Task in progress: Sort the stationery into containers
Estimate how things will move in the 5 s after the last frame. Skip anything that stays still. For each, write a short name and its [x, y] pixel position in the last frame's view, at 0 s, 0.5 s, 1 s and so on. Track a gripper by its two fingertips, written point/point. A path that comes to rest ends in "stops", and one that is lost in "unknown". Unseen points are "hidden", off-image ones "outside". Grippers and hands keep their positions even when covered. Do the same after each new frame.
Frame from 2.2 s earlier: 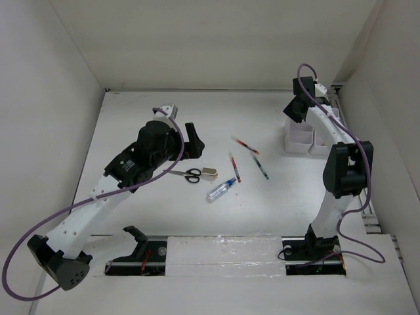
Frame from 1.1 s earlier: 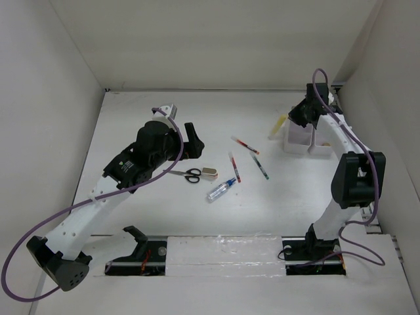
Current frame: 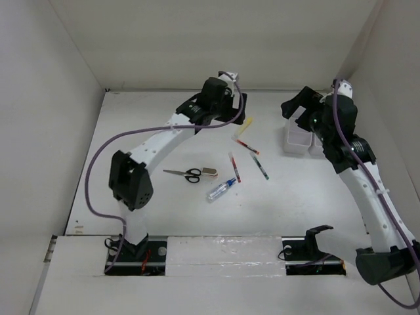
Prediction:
yellow highlighter: [243, 127] hidden [244, 128] [245, 127] [252, 109] [263, 93] [271, 106] [273, 113] [285, 104] [298, 97] [303, 105]
robot's left gripper: [222, 112]/[244, 117] [233, 122]/[250, 133] [234, 129]/[248, 138] [240, 131]/[242, 133] [242, 120]/[245, 122] [255, 101]/[258, 103] [262, 116]/[266, 118] [263, 120]/[266, 123] [227, 120]/[252, 127] [168, 147]/[196, 148] [170, 155]/[195, 160]
robot's right gripper: [283, 104]/[304, 114] [275, 121]/[295, 127] [274, 127]/[293, 131] [276, 128]/[295, 131] [282, 124]/[298, 133] [278, 107]/[287, 116] [266, 102]/[273, 107] [264, 102]/[266, 103] [287, 88]/[289, 89] [295, 83]/[299, 83] [300, 91]/[304, 91]

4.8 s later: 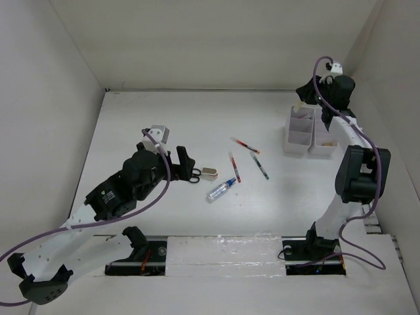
yellow highlighter: [301, 102] [306, 108] [304, 111] [304, 117] hidden [304, 117] stops
red pen: [235, 167] [235, 167] [235, 167] [235, 167] [235, 167] [235, 167] [235, 167] [235, 167] [235, 167] [239, 166] [246, 155]
robot's left gripper: [167, 156]/[194, 160] [176, 156]/[200, 163] [178, 156]/[202, 165] [177, 156]/[202, 164] [172, 153]/[198, 155] [183, 152]/[209, 150] [225, 150]/[249, 147] [231, 165]/[249, 162] [234, 168]/[243, 167] [240, 167]/[241, 167] [241, 159]/[242, 159]
robot's right gripper: [298, 89]/[301, 90] [303, 95]/[306, 96] [299, 96]/[307, 98] [299, 82]/[316, 84] [261, 124]/[279, 126] [260, 151]/[276, 153] [282, 137]/[300, 143] [281, 145]/[299, 150] [281, 147]/[299, 151] [282, 147]/[299, 151] [281, 142]/[295, 148]

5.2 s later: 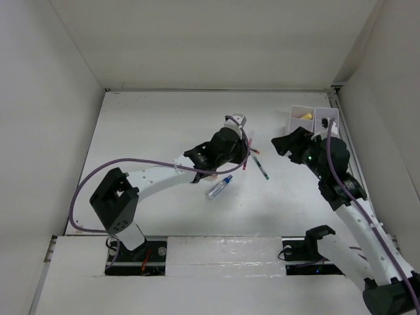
red pen: [248, 150] [260, 157] [262, 155] [291, 131] [322, 106] [328, 103] [326, 109] [324, 114] hidden hidden hidden
robot's left gripper: [248, 152]/[249, 152] [261, 158]/[262, 159] [261, 156]/[262, 157] [243, 145]/[265, 154] [216, 155]/[240, 160] [213, 159]/[237, 165] [217, 160]/[240, 167] [218, 162]/[242, 166] [245, 160]/[269, 160] [256, 172]/[278, 165] [253, 172]/[271, 165]
robot's right gripper: [273, 139]/[287, 144] [261, 138]/[274, 142] [258, 147]/[258, 148] [272, 125]/[274, 126] [332, 92]/[334, 93] [330, 94]/[332, 95] [329, 95]/[332, 97] [325, 88]/[343, 97] [315, 83]/[336, 94] [307, 105]/[326, 116] [305, 108]/[324, 117]

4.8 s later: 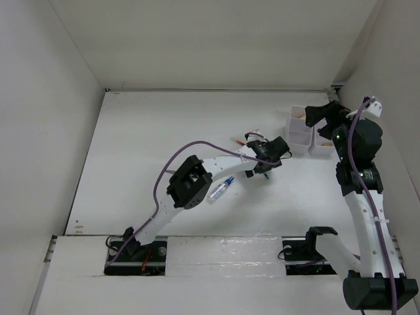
green pen: [259, 165] [259, 165] [259, 166] [256, 168] hidden hidden hidden hidden [303, 117] [332, 103] [335, 102]
robot's left gripper: [253, 172]/[272, 165] [255, 171]/[265, 168] [259, 172]/[260, 171] [254, 178]/[255, 178] [248, 178]/[249, 179] [260, 160]/[261, 161] [264, 155]/[265, 155] [253, 149]/[271, 155] [234, 150]/[260, 155] [212, 167]/[237, 172] [214, 168]/[238, 174]
robot's right gripper: [308, 107]/[327, 116] [305, 112]/[324, 120] [303, 115]/[321, 122] [300, 117]/[317, 123] [274, 127]/[288, 130] [260, 142]/[274, 143] [261, 138]/[269, 139] [259, 139]/[260, 140] [302, 105]/[304, 106] [337, 92]/[339, 93] [338, 92]/[340, 93]

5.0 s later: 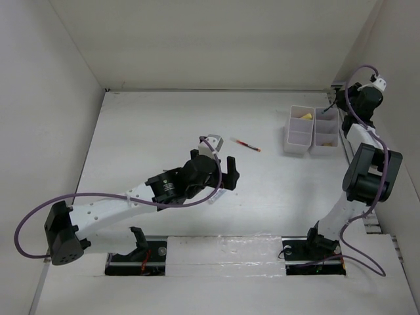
green pen: [335, 102] [330, 114] [329, 117] [329, 117] [329, 117] [329, 117] [329, 117] [329, 117] hidden hidden [329, 117]
orange pen: [245, 145] [245, 145] [245, 145] [245, 145] [245, 145] [245, 145] [245, 145] [256, 140] [291, 121] [325, 102] [341, 97]
robot's left gripper: [214, 168]/[238, 174] [217, 167]/[241, 174] [226, 160]/[251, 162] [221, 153]/[244, 143] [186, 141]/[207, 127] [189, 148]/[212, 139] [186, 148]/[209, 140] [185, 150]/[208, 142] [183, 154]/[207, 148] [183, 160]/[207, 155] [187, 160]/[210, 156]
robot's right gripper: [338, 92]/[340, 93] [329, 94]/[341, 102] [314, 78]/[332, 86] [269, 101]/[288, 100] [241, 144]/[257, 137] [239, 143]/[251, 135] [239, 149]/[247, 143] [242, 145]/[242, 145] [260, 104]/[260, 104] [328, 99]/[328, 99] [343, 94]/[343, 94]

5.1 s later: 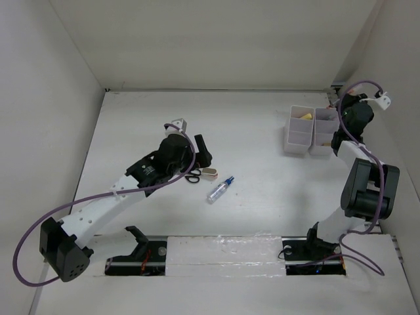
orange pen: [345, 96] [343, 101] [341, 106] [330, 116] hidden hidden [327, 117] stops
robot's left gripper: [187, 160]/[211, 156] [189, 160]/[212, 157] [189, 160]/[212, 157] [189, 160]/[212, 157] [185, 161]/[209, 157] [184, 162]/[207, 154] [186, 166]/[209, 157] [191, 167]/[212, 156] [195, 169]/[213, 154] [199, 172]/[218, 157] [196, 165]/[217, 152]
robot's right gripper: [347, 94]/[347, 94] [345, 100]/[345, 100] [342, 103]/[342, 104] [328, 96]/[341, 108] [281, 91]/[303, 99] [264, 132]/[286, 132] [253, 148]/[274, 143] [250, 152]/[270, 147] [250, 153]/[270, 147] [257, 148]/[278, 145] [272, 146]/[294, 149]

